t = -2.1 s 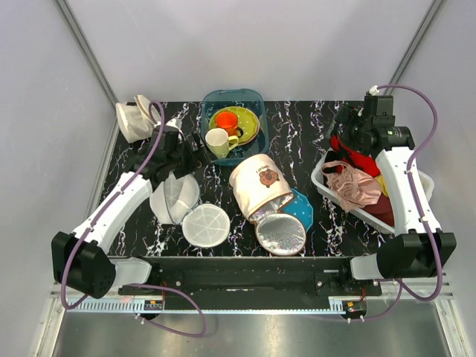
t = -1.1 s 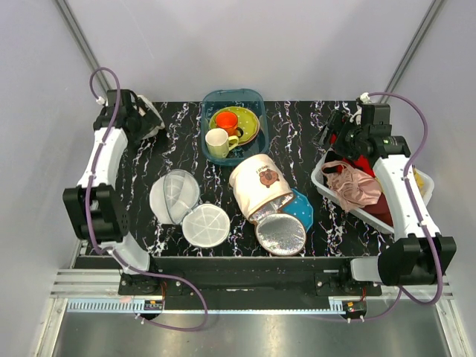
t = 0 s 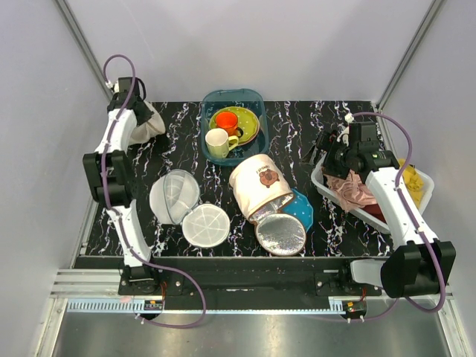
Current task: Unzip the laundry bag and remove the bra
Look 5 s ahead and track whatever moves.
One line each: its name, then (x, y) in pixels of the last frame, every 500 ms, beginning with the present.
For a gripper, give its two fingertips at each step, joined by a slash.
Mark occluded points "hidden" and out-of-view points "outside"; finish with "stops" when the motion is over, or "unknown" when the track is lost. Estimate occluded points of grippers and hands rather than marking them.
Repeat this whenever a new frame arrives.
cream mesh laundry bag with bra logo: (145, 123) (171, 113) (209, 163) (209, 177) (201, 186) (198, 184) (195, 182) (197, 182) (213, 183) (213, 180) (204, 175)
white mesh laundry bag with grey trim: (188, 209) (188, 209) (188, 209) (187, 210) (185, 210) (183, 211) (179, 213) (174, 214) stops
robot's left gripper: (146, 119)/(146, 119) (163, 108)/(163, 108) (200, 159)/(200, 159) (194, 164)/(207, 161) (176, 188)/(192, 178) (192, 197)/(192, 196) (186, 187)/(186, 187) (190, 176)/(190, 176) (203, 183)/(203, 183) (206, 180)/(206, 180) (195, 155)/(195, 155)
robot's right gripper: (302, 162)/(322, 171) (302, 159)/(322, 168) (300, 157)/(319, 167) (300, 159)/(319, 169) (285, 163)/(305, 170) (228, 167)/(249, 165) (219, 177)/(239, 175) (220, 173)/(239, 170) (235, 158)/(248, 158) (230, 166)/(230, 166) (215, 159)/(215, 159)

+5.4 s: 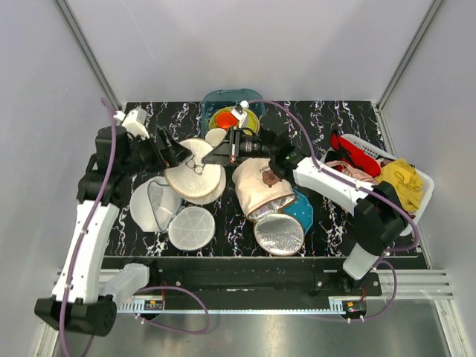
cream mesh laundry bag with bra logo: (196, 171) (204, 167) (204, 166) (167, 152) (206, 168) (212, 168) (204, 160) (198, 161) (176, 163) (173, 161) (177, 161)
robot's left gripper: (170, 157)/(190, 151) (185, 196)/(198, 182) (190, 186)/(197, 174) (172, 151)/(172, 151) (197, 166)/(197, 166) (197, 167)/(198, 167) (170, 167)/(187, 161) (180, 185)/(190, 170) (179, 163)/(179, 163) (180, 159)/(180, 159) (182, 160)/(182, 160)
robot's right gripper: (203, 161)/(203, 161) (207, 156)/(207, 156) (206, 155)/(206, 155) (206, 162)/(223, 163) (229, 160)/(244, 153) (230, 163)/(230, 163) (212, 159)/(212, 159) (198, 156)/(198, 156) (193, 160)/(205, 166) (209, 174)/(219, 173) (195, 185)/(205, 179)

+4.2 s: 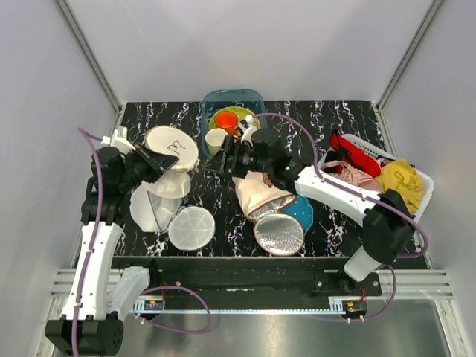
cream mesh laundry bag with bra logo: (171, 161) (175, 161) (179, 161) (181, 159) (180, 158) (179, 157) (180, 157) (182, 163) (191, 170) (201, 182) (203, 193)
robot's left gripper: (177, 157)/(177, 157) (182, 160)/(182, 160) (182, 159)/(182, 159) (181, 157)/(181, 157) (181, 157)/(181, 157) (181, 157)/(181, 157) (181, 157)/(181, 157) (182, 158)/(182, 158) (185, 163)/(185, 163) (187, 181)/(193, 174) (185, 184)/(196, 170)
robot's right gripper: (204, 167)/(218, 171) (199, 185)/(212, 180) (199, 179)/(201, 178) (203, 177)/(203, 177) (199, 186)/(214, 179) (195, 171)/(202, 167) (197, 171)/(199, 170) (203, 177)/(203, 177) (216, 176)/(216, 176) (217, 190)/(217, 190) (215, 194)/(215, 194)

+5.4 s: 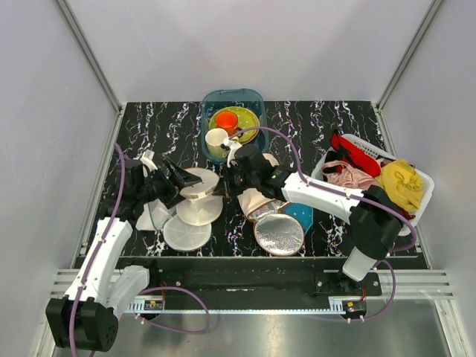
cream mesh laundry bag with bra logo: (200, 196) (200, 192) (206, 188) (211, 184) (205, 185) (207, 182) (209, 178) (212, 177) stops
robot's left gripper: (189, 194)/(200, 179) (197, 186)/(197, 186) (196, 172)/(196, 172) (195, 168)/(208, 157) (182, 165)/(200, 154) (193, 183)/(209, 169) (199, 167)/(199, 167) (192, 164)/(199, 157) (181, 165)/(196, 151) (195, 183)/(208, 166) (195, 162)/(195, 162)
robot's right gripper: (214, 193)/(214, 193) (216, 194)/(216, 194) (227, 184)/(227, 184) (222, 192)/(222, 192) (217, 189)/(217, 189) (216, 188)/(216, 188) (235, 184)/(235, 184) (230, 181)/(230, 181) (221, 180)/(221, 180) (220, 179)/(220, 179) (231, 185)/(231, 185)

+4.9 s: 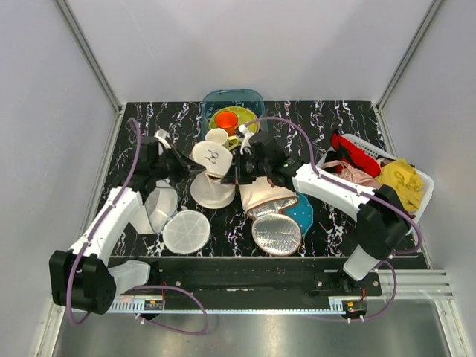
cream mesh laundry bag with bra logo: (213, 175) (212, 177) (215, 177) (215, 177) (214, 182) (215, 183) (217, 183) (218, 183) (218, 182) (218, 181) (222, 183)
robot's left gripper: (204, 167)/(204, 167) (190, 170)/(198, 160) (194, 174)/(209, 162) (206, 173)/(206, 173) (191, 168)/(194, 165) (200, 181)/(216, 169) (211, 183)/(211, 183) (207, 179)/(207, 179) stops
robot's right gripper: (224, 181)/(224, 181) (227, 186)/(227, 186) (220, 182)/(220, 182) (222, 182)/(222, 182) (238, 189)/(238, 189) (228, 182)/(228, 182) (229, 184)/(229, 184) (242, 183)/(246, 182) (232, 173)/(245, 171) (209, 182)/(222, 174) (224, 177)/(224, 177)

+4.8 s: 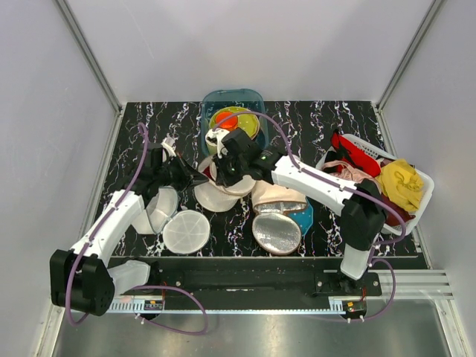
cream mesh laundry bag with bra logo: (221, 183) (224, 184) (227, 184) (228, 183) (220, 176) (217, 178) (216, 183) (215, 181) (213, 180) (210, 183) (210, 183)
dark red bra: (212, 178) (214, 180) (216, 182) (218, 181) (206, 168) hidden hidden hidden hidden hidden (210, 177)
robot's left gripper: (207, 178)/(207, 178) (206, 178)/(206, 178) (203, 176)/(203, 176) (201, 175)/(201, 175) (198, 152)/(198, 152) (200, 165)/(200, 165) (202, 167)/(202, 167) (203, 166)/(203, 166) (204, 165)/(204, 165) stops
robot's right gripper: (218, 182)/(218, 182) (241, 172)/(241, 172) (262, 181)/(262, 181) (262, 163)/(262, 163) (264, 179)/(269, 178) (252, 170)/(268, 167) (204, 171)/(218, 167) (206, 182)/(217, 180) (223, 146)/(234, 146) (208, 182)/(217, 182) (210, 194)/(218, 193)

